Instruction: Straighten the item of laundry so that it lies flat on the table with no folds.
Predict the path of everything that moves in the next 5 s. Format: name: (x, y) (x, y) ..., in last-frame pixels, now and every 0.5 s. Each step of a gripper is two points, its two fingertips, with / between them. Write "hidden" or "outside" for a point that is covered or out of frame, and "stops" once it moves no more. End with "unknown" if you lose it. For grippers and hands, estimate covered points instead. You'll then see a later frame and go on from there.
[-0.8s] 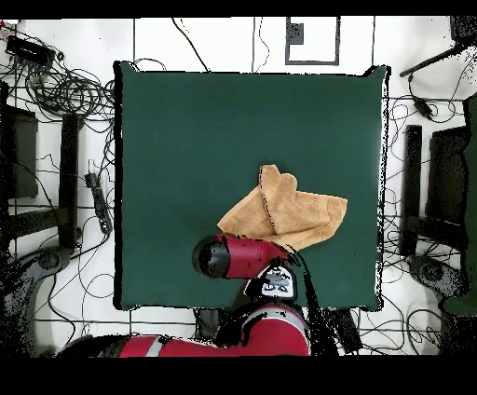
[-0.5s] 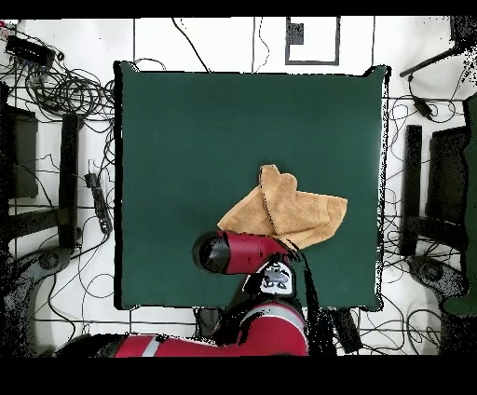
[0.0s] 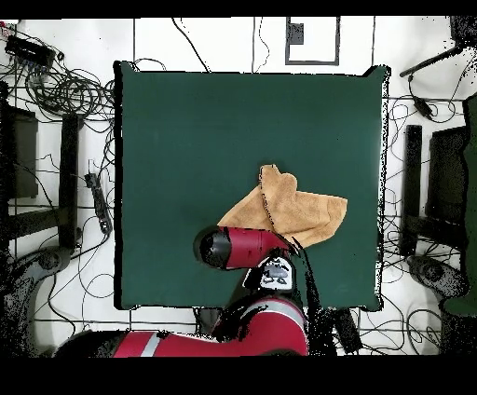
orange towel: (283, 215) (283, 214) (282, 214) (282, 214) (282, 216) (280, 217) (279, 217) (279, 217) (279, 218) (261, 220) (250, 221)
gripper: (231, 241)/(245, 239) (233, 240)/(242, 239) (237, 239)/(237, 239) (236, 240)/(236, 240) (235, 239)/(235, 239) (234, 240)/(234, 240) (234, 239)/(234, 239) (234, 239)/(234, 239) (233, 239)/(233, 239) (204, 234)/(204, 234) (194, 231)/(194, 231)

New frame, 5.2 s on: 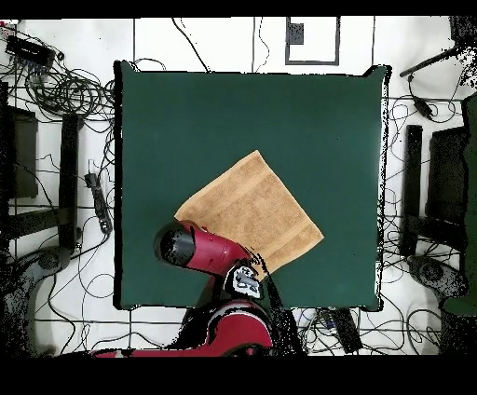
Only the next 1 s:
gripper: (192, 229)/(192, 229) (179, 225)/(193, 227) (191, 222)/(205, 225)

